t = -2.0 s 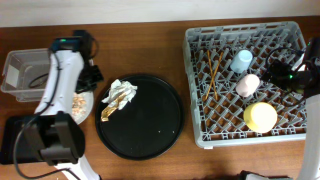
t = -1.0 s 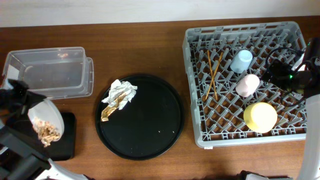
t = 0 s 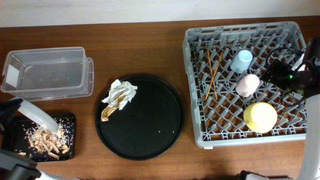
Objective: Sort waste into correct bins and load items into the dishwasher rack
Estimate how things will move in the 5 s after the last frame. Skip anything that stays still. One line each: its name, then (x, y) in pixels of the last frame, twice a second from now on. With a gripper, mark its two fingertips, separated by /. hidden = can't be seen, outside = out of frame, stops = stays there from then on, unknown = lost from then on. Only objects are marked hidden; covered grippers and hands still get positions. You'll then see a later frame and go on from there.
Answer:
grey plate: (35, 114) (43, 114) (91, 113) (144, 110) (149, 114) (150, 120) (150, 120) (150, 120) (150, 120) (150, 120) (164, 96)
robot's left gripper: (20, 99)/(20, 99) (21, 99)/(21, 99) (91, 97)/(91, 97) (169, 115)/(169, 115) (163, 119)/(178, 122) (100, 96)/(127, 85) (47, 118)/(70, 95) stops
robot's right gripper: (266, 74)/(290, 89) (266, 74)/(290, 89) (266, 74)/(290, 89) (266, 74)/(290, 89) (266, 74)/(290, 89) (266, 74)/(290, 89) (229, 75)/(251, 85) (155, 103)/(172, 98) (158, 110)/(176, 106) (164, 114)/(172, 112) (188, 92)/(188, 92)

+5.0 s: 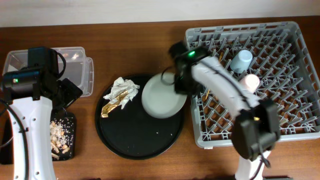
grey plate: (164, 96) (222, 42) hidden hidden (201, 46) stops
gold wrapper: (114, 105) (114, 105) (114, 105) (114, 105) (114, 105) (114, 105) (114, 105) (114, 105) (114, 105) (122, 114) (84, 86)
robot's left gripper: (47, 118)/(70, 95) (47, 118)/(70, 95) (47, 118)/(70, 95) (47, 118)/(70, 95) (47, 118)/(70, 96) (47, 110)/(69, 88) (93, 96)/(117, 83) (106, 93)/(122, 91) (114, 96)/(126, 96) (119, 101)/(119, 101) (106, 78)/(106, 78)
robot's right gripper: (188, 92)/(188, 92) (245, 49)/(245, 49) (221, 47)/(222, 47) (156, 60)/(182, 61) (169, 66)/(194, 70) (256, 58)/(277, 76) stops

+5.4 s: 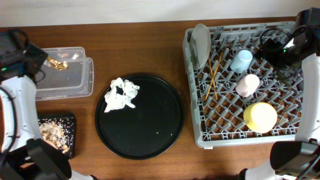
gold wrapper: (54, 64) (58, 85) stops
crumpled white napkin: (118, 100) (118, 100) (118, 100) (118, 103) (33, 42) (59, 74) (61, 76) stops
crumpled white napkin: (127, 89) (127, 89) (127, 89) (127, 89) (127, 89) (127, 89) (127, 89) hidden hidden (43, 84) (43, 84)
robot's left gripper: (31, 57)/(34, 52) (81, 81)/(95, 68) (104, 99)/(120, 93) (113, 105)/(113, 105) (51, 55)/(51, 55) (83, 86)/(102, 72) (124, 94)/(139, 89) (123, 86)/(123, 86) (31, 71)/(43, 56) (57, 99)/(74, 81) (82, 158)/(105, 142)

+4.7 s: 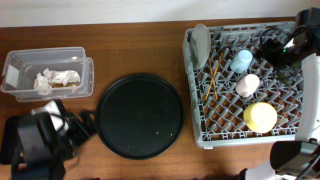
robot's left gripper: (72, 126)/(94, 111) (82, 164)/(105, 147) (91, 109)/(119, 119) (75, 113)/(104, 114) (71, 115)/(100, 114) stops
robot's right gripper: (256, 58)/(276, 77) (256, 58)/(276, 77) (256, 58)/(276, 77) (256, 58)/(276, 77) (256, 58)/(276, 77) (256, 58)/(277, 76) (282, 69)/(307, 91) (235, 121)/(257, 123) (229, 106)/(252, 103) (222, 108)/(246, 105) (222, 110)/(248, 108)

